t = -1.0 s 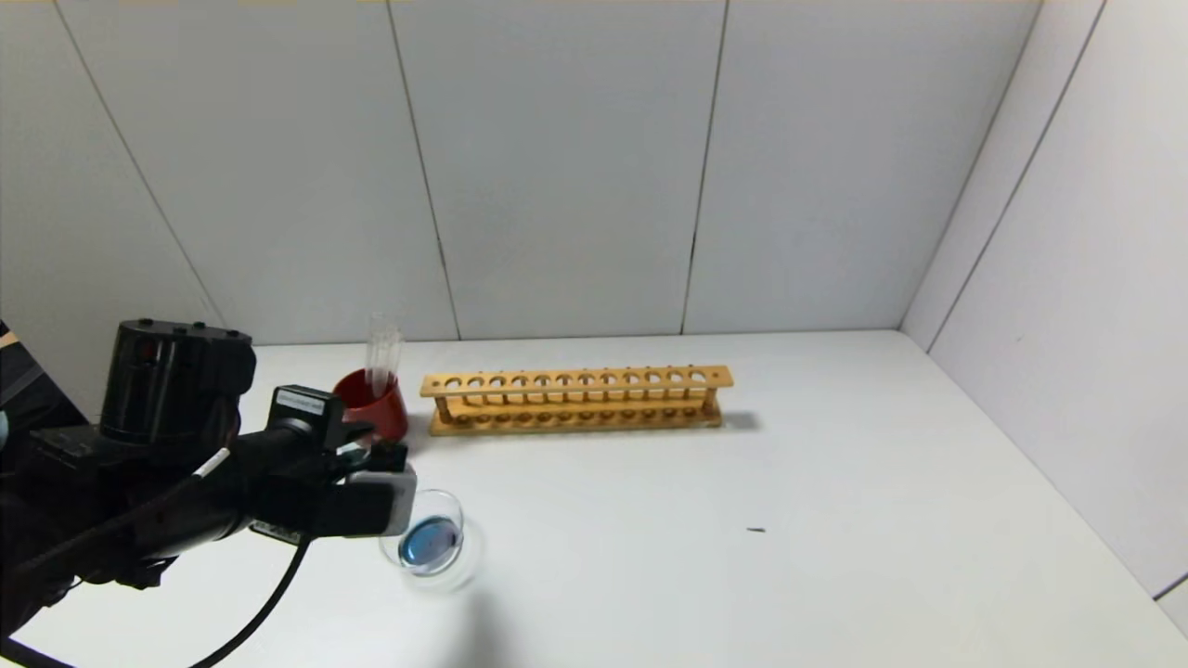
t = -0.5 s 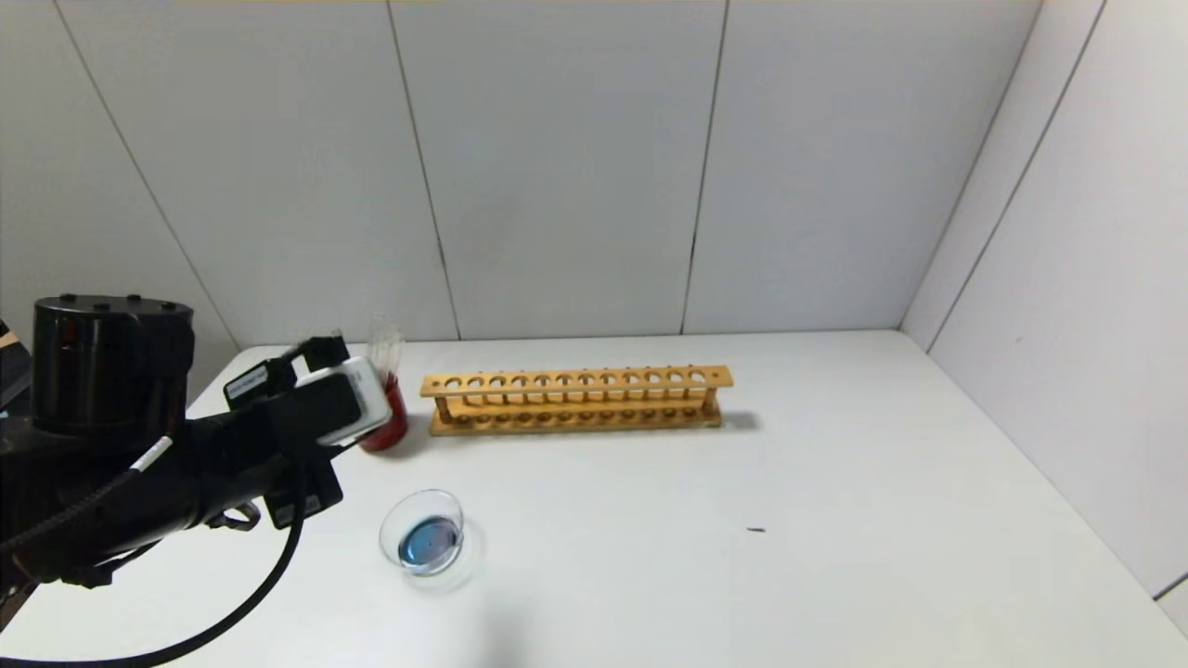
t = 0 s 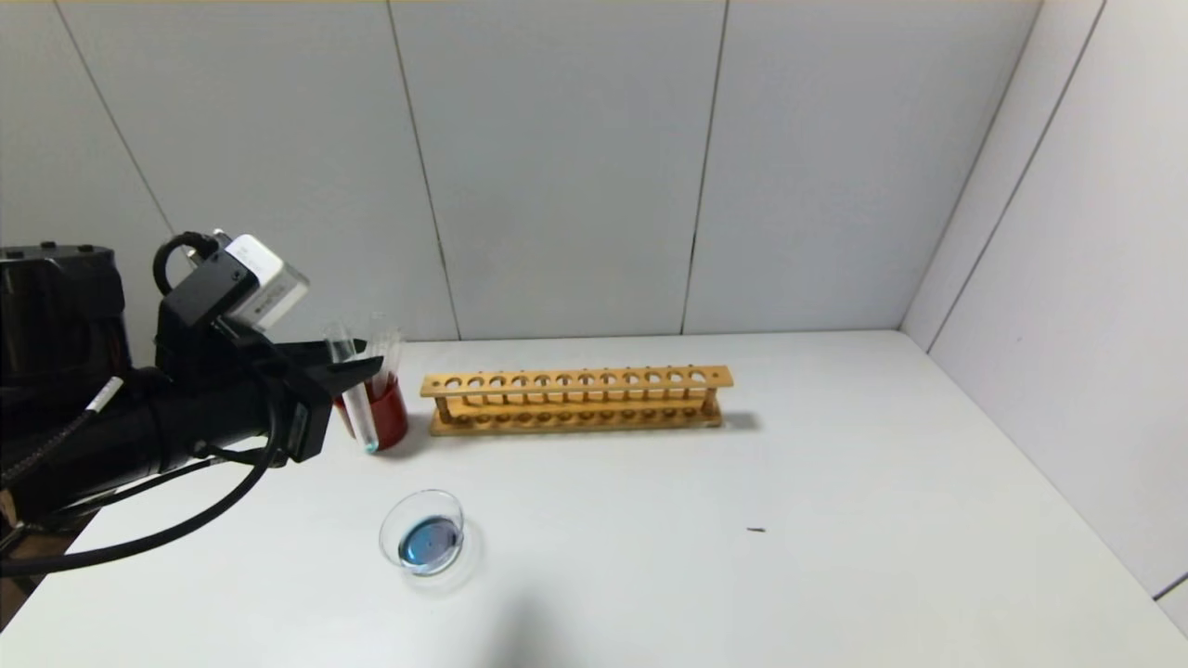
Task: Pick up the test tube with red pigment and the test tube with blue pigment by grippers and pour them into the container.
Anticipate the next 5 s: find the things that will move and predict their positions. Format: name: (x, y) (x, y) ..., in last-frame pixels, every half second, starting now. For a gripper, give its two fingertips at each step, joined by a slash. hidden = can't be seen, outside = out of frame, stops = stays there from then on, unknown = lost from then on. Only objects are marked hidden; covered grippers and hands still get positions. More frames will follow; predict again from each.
glass test tube with blue residue: (354, 392) (375, 336) (386, 319) (385, 308) (352, 265) (299, 271) (296, 294) (307, 318) (319, 332) (331, 346) (341, 358)
robot's left gripper: (362, 347)/(373, 356) (377, 299)/(389, 303) (381, 286)/(392, 288) (380, 273)/(390, 276) (343, 227)/(355, 228) (282, 236)/(293, 237) (297, 282)/(307, 283) (304, 288)/(314, 289) (316, 296)/(325, 298) (326, 312)/(336, 314) (331, 320)/(340, 322)

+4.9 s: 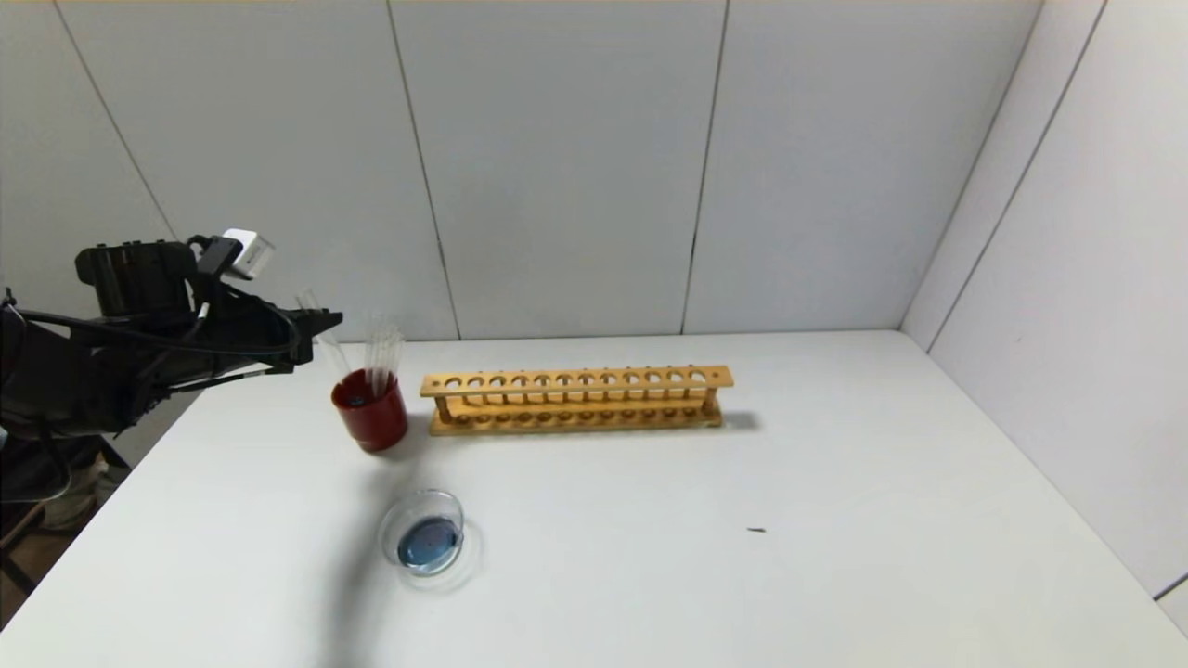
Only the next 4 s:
glass test tube with blue residue: (340, 356) (348, 365) (366, 379) stops
robot's left gripper: (331, 319)/(339, 320) (333, 325)/(342, 326) (331, 326)/(354, 331) (310, 311)/(365, 323) (224, 233)/(302, 254) outside/(123, 359) outside outside outside

